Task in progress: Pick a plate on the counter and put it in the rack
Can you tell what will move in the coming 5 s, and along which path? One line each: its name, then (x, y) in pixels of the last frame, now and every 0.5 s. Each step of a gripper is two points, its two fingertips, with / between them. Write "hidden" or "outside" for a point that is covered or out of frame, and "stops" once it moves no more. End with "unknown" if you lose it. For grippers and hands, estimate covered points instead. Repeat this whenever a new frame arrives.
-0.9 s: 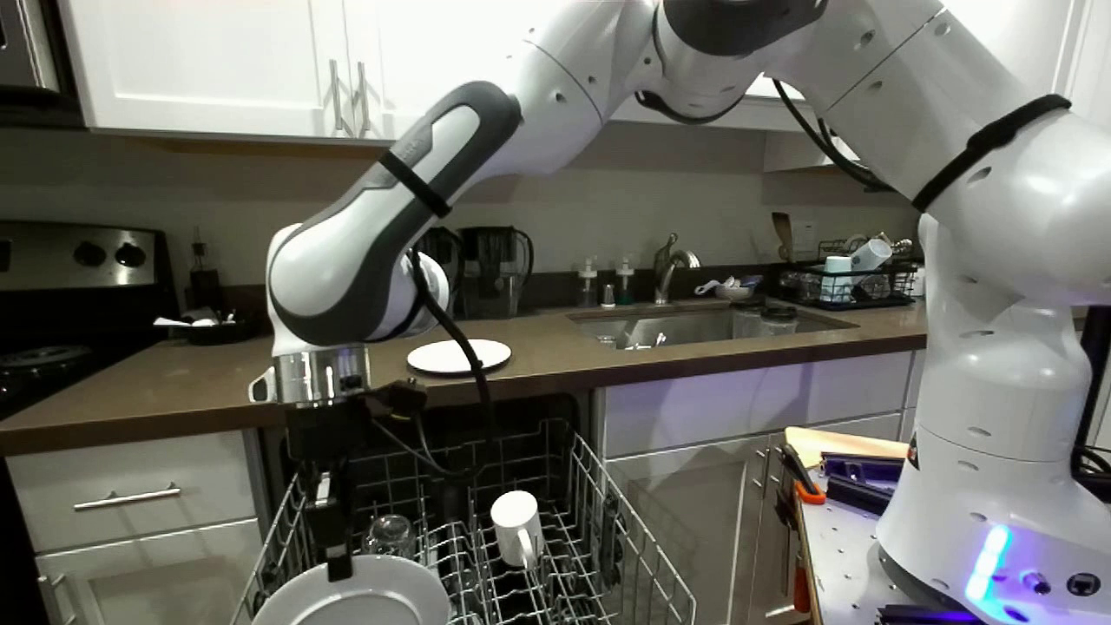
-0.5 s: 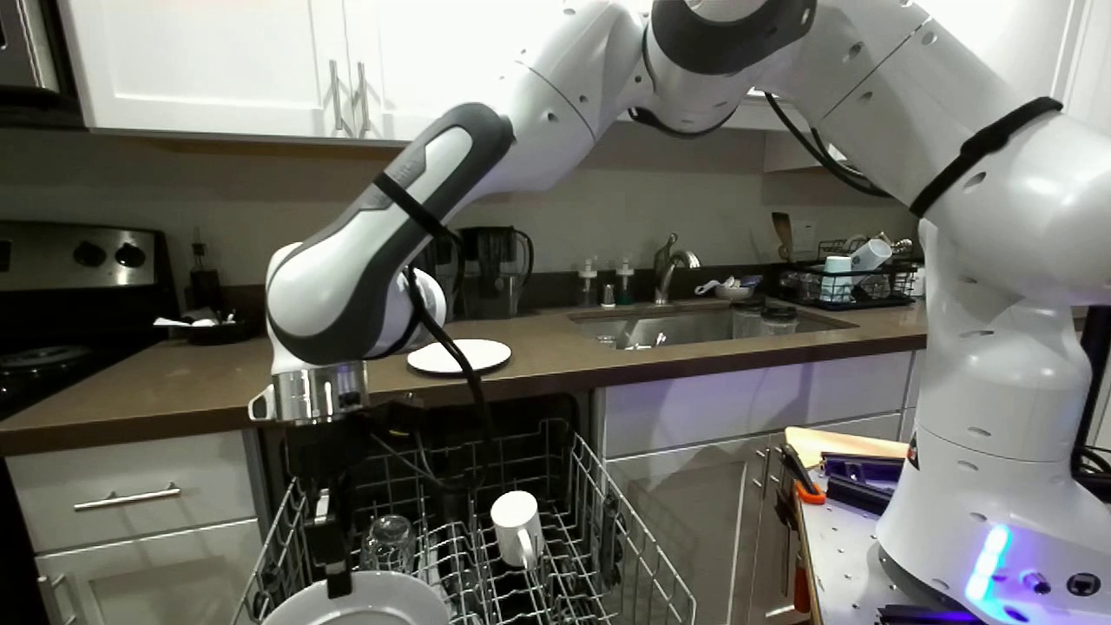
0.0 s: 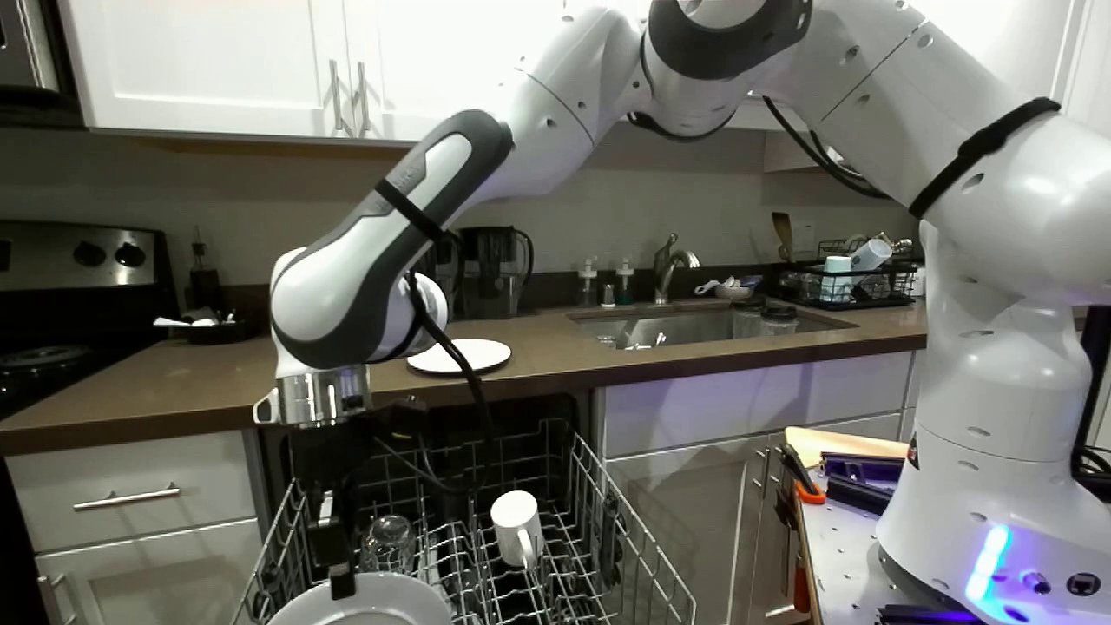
white plate: (361, 608) (363, 608) (359, 608) (356, 608) (370, 609) (393, 613) (400, 618) stops
gripper: (346, 592)/(345, 594) (347, 594)/(346, 596) (344, 595)/(343, 598) (335, 594)/(334, 596) (355, 594)/(354, 596) (377, 608)/(376, 610) (372, 620)/(371, 623) outside outside (351, 623)/outside (347, 604)/(342, 616)

